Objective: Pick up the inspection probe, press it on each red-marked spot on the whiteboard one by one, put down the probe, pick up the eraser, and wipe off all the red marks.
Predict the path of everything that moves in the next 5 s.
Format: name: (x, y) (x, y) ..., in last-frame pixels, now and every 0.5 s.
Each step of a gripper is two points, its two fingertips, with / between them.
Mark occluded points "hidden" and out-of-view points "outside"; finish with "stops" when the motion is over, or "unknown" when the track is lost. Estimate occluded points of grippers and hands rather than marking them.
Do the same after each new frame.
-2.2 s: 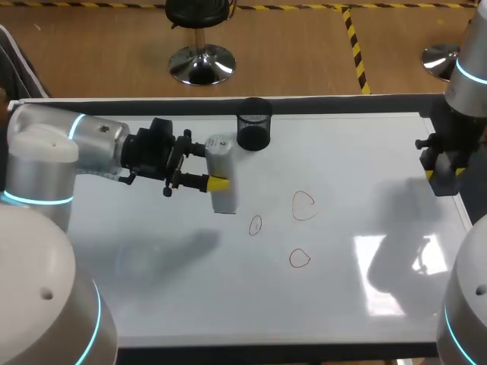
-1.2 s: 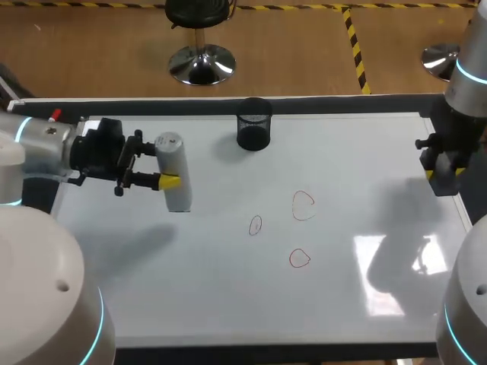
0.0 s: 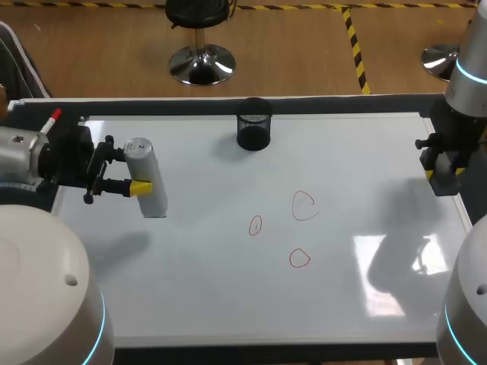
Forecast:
dark whiteboard eraser: (444, 175) (444, 175) (441, 178) (429, 187) (410, 200) (385, 215) (359, 227) (337, 233) (312, 236) (289, 234) (270, 232)
robot's right gripper: (427, 176)/(447, 175) (427, 176)/(447, 175) (428, 179)/(448, 178) (416, 187)/(437, 186) (396, 199)/(417, 199) (371, 214)/(393, 213) (345, 225)/(368, 223) (323, 231)/(345, 229) (298, 233)/(320, 231) (275, 234)/(296, 230) (256, 231)/(278, 229)

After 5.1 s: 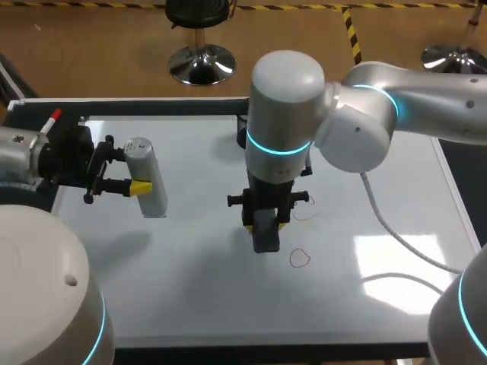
dark whiteboard eraser: (266, 231) (254, 231) (243, 233) (246, 229) (256, 224) (256, 220) (245, 226) (248, 227) (256, 227) (261, 225) (272, 220)
robot's right gripper: (254, 231)/(275, 229) (243, 232)/(265, 231) (231, 233)/(253, 233) (233, 232)/(254, 231) (246, 226)/(267, 226) (245, 220)/(265, 219) (232, 227)/(253, 226) (231, 231)/(251, 230) (245, 228)/(266, 228) (249, 227)/(270, 226) (260, 221)/(282, 220)

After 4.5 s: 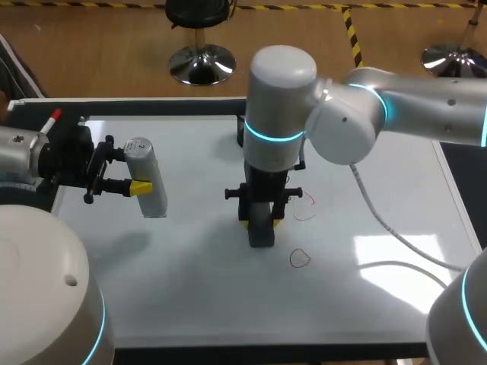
grey cylindrical inspection probe: (146, 178) (146, 178) (146, 178) (146, 178) (146, 178) (146, 178) (146, 178) (147, 178) (155, 181) (177, 188) (198, 195)
dark whiteboard eraser: (261, 225) (272, 220) (294, 221) (322, 222) (349, 220) (368, 221) (375, 222) stops
robot's left gripper: (158, 166)/(153, 186) (158, 166)/(153, 186) (158, 166)/(153, 186) (158, 166)/(153, 186) (158, 166)/(153, 186) (158, 166)/(153, 186) (158, 166)/(153, 186) (158, 166)/(153, 186) (167, 169)/(162, 189) (188, 177)/(183, 197) (210, 184)/(206, 205)
robot's right gripper: (249, 227)/(270, 226) (260, 221)/(282, 220) (282, 221)/(303, 220) (307, 222)/(329, 220) (333, 218)/(356, 217) (357, 221)/(380, 220) (361, 221)/(383, 220) stops

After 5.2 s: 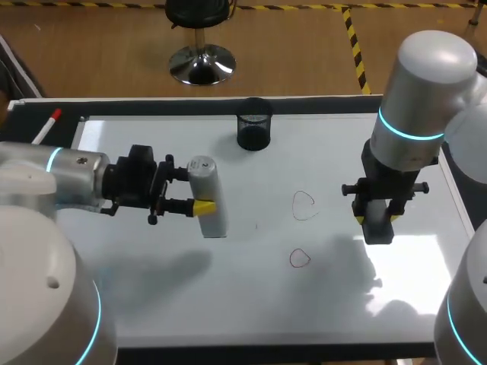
grey cylindrical inspection probe: (207, 197) (232, 202) (252, 206) (269, 210) (280, 214) (288, 217) (293, 219) (298, 223) (301, 225) stops
robot's left gripper: (219, 185)/(215, 205) (244, 189)/(240, 209) (264, 197)/(261, 217) (282, 193)/(280, 213) (292, 202)/(291, 222) (300, 204)/(299, 224) (303, 205)/(302, 224) (308, 209)/(308, 229) (310, 212)/(311, 232) stops

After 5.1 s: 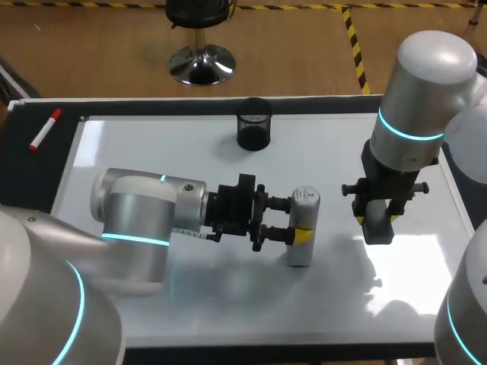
grey cylindrical inspection probe: (303, 227) (303, 227) (304, 228) (304, 230) (304, 230) (304, 230) (301, 232) (297, 225) (295, 217) (282, 212) (263, 210)
robot's left gripper: (312, 213)/(313, 233) (312, 213)/(313, 233) (314, 214)/(315, 234) (313, 218)/(315, 239) (312, 219)/(314, 239) (312, 219)/(314, 239) (309, 218)/(312, 239) (306, 211)/(309, 232) (305, 203)/(308, 224) (292, 197)/(294, 219) (276, 197)/(277, 219)

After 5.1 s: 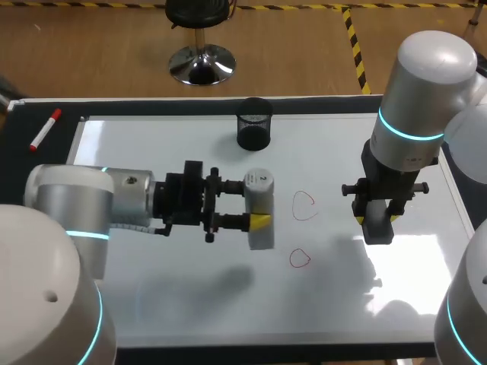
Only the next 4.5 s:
grey cylindrical inspection probe: (259, 209) (237, 209) (213, 211) (184, 217) (168, 221) (161, 223) stops
dark whiteboard eraser: (376, 222) (376, 222) (376, 222) (376, 222) (376, 222) (376, 222) (376, 223) (370, 229) (349, 241) (336, 244)
robot's left gripper: (271, 195)/(272, 217) (249, 195)/(249, 217) (226, 197)/(225, 220) (194, 203)/(193, 225) (175, 207)/(173, 230) (171, 208)/(169, 231) stops
robot's right gripper: (361, 221)/(384, 220) (361, 221)/(384, 220) (361, 221)/(384, 220) (361, 221)/(384, 220) (361, 221)/(384, 220) (361, 221)/(384, 220) (361, 221)/(384, 220) (357, 227)/(379, 226) (335, 240)/(358, 241) (314, 244)/(337, 246)

